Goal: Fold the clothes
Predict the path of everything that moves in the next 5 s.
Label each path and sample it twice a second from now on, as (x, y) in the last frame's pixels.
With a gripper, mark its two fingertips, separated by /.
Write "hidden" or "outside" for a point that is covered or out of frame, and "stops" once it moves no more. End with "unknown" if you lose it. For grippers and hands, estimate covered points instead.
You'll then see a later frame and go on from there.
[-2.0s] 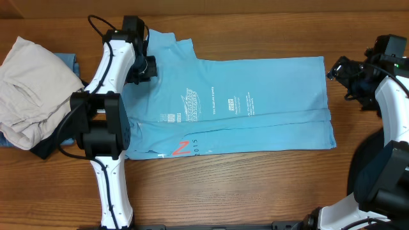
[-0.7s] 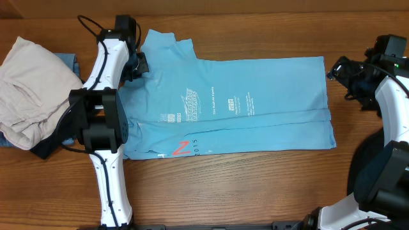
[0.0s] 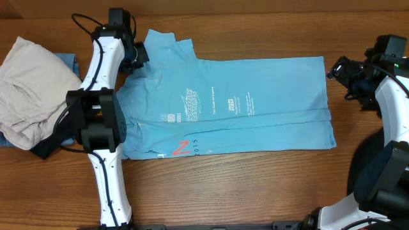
light blue t-shirt: (220, 103) (212, 100) stops
robot's left gripper: (140, 65)/(140, 65) (131, 68)/(132, 68) (112, 47)/(138, 36) (128, 55)/(154, 42) (131, 22)/(159, 9) (128, 20)/(157, 16) (128, 29)/(153, 27) (131, 45)/(153, 44) (135, 42)/(156, 43) (147, 45)/(147, 45) (147, 47)/(147, 47)
robot's right gripper: (329, 73)/(354, 92) (329, 73)/(354, 92) (329, 73)/(354, 92) (329, 73)/(354, 92) (311, 49)/(337, 59) (295, 54)/(318, 58) (292, 58)/(314, 60) (293, 59)/(313, 61) (295, 60)/(312, 61) (304, 60)/(304, 60) (299, 55)/(310, 56)

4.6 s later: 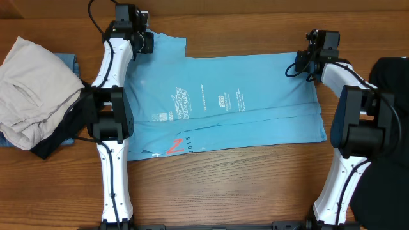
light blue t-shirt: (210, 100) (210, 99) (210, 99) (211, 99) (211, 100) (213, 104) (215, 111) (214, 119) (213, 124) (211, 125) (210, 126)
robot's left gripper: (147, 45)/(147, 45) (147, 47)/(147, 47) (147, 48)/(147, 48) (147, 48)/(147, 48) (145, 51)/(145, 51) (139, 61)/(139, 61) (133, 83)/(133, 83) (142, 102)/(142, 102) (134, 120)/(134, 120) (126, 138)/(126, 138) (126, 142)/(126, 142)
robot's right gripper: (304, 60)/(304, 60) (296, 53)/(312, 54) (295, 53)/(308, 54) (302, 53)/(309, 54) (305, 54)/(305, 54) (312, 60)/(312, 60) (321, 67)/(321, 67) (316, 86)/(316, 86) (321, 101)/(321, 101) (322, 116)/(322, 116) (318, 117)/(319, 117)

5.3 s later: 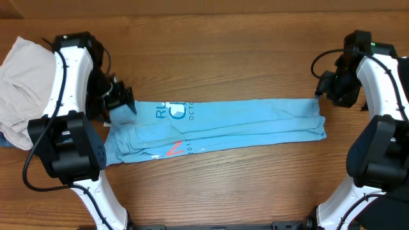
light blue t-shirt: (208, 127) (208, 127) (209, 126) (215, 122) (222, 118) (224, 118) (226, 119) (227, 120) stops
robot's left gripper: (112, 122)/(136, 111) (147, 99)/(147, 99) (151, 100)/(154, 99) (154, 100)/(154, 100) (158, 104)/(158, 104) (160, 105)/(161, 105) (160, 105)/(161, 105) (167, 126)/(167, 126) (164, 134)/(164, 134) stops
robot's right gripper: (316, 96)/(333, 102) (271, 108)/(271, 108) (268, 106)/(268, 106) (287, 89)/(287, 89) (266, 97)/(266, 97) (260, 118)/(260, 118) (271, 129)/(271, 129) (271, 127)/(271, 127) (285, 136)/(285, 136) (281, 113)/(282, 113) (303, 129)/(303, 129)

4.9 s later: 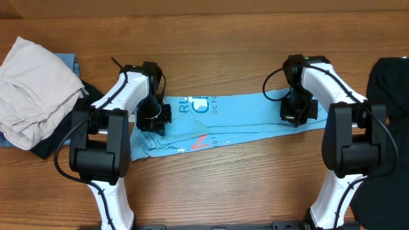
robot's right gripper: (296, 127)/(296, 127) (316, 130)/(316, 130) (316, 118)/(316, 118) (323, 116)/(323, 116) (316, 120)/(316, 120) (336, 125)/(336, 125) (348, 119)/(348, 119) (236, 106)/(236, 106) (225, 122)/(225, 122) (220, 124)/(220, 124) (215, 144)/(215, 144)

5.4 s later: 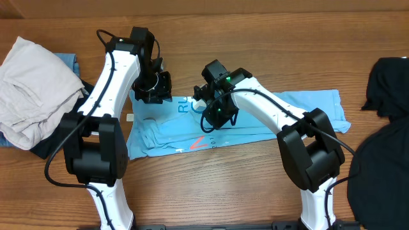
light blue t-shirt: (229, 121) (229, 121) (229, 121) (229, 121) (229, 121) (229, 121) (229, 121) (233, 122) (237, 123) stops
robot's left gripper: (162, 102)/(171, 100) (159, 102)/(169, 100) (158, 102)/(168, 100) (158, 102)/(168, 100) (157, 103)/(167, 101) (157, 104)/(167, 102) (155, 105)/(165, 102) (155, 102)/(165, 100) (183, 121)/(184, 121) (180, 121)/(182, 121) (171, 123)/(172, 123)
robot's right gripper: (213, 123)/(213, 123) (212, 122)/(212, 122) (213, 139)/(213, 139) (214, 139)/(214, 139) (207, 126)/(207, 126) (207, 140)/(207, 140) (243, 118)/(243, 118) (263, 130)/(263, 130) (275, 117)/(275, 117) (281, 136)/(281, 136) (278, 111)/(286, 113)

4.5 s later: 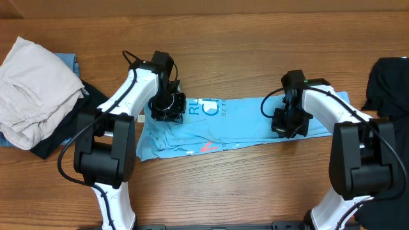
light blue t-shirt: (238, 123) (238, 123) (232, 121) (225, 118) (228, 117) (242, 111) (226, 114) (220, 116) stops
robot's left gripper: (180, 121)/(182, 121) (171, 123)/(172, 123) (152, 109)/(152, 109) (132, 78)/(156, 74) (131, 80)/(156, 76) (106, 93)/(129, 85) (90, 101)/(112, 88) (92, 100)/(113, 88) (92, 101)/(114, 88) (98, 100)/(121, 87) (98, 100)/(121, 87)
robot's right gripper: (281, 136)/(281, 136) (278, 111)/(286, 113) (323, 107)/(335, 114) (332, 111)/(345, 119) (328, 116)/(331, 117) (355, 89)/(355, 89) (282, 80)/(282, 80) (226, 114)/(231, 113) (233, 98)/(250, 97) (213, 106)/(229, 103) (213, 106)/(227, 104)

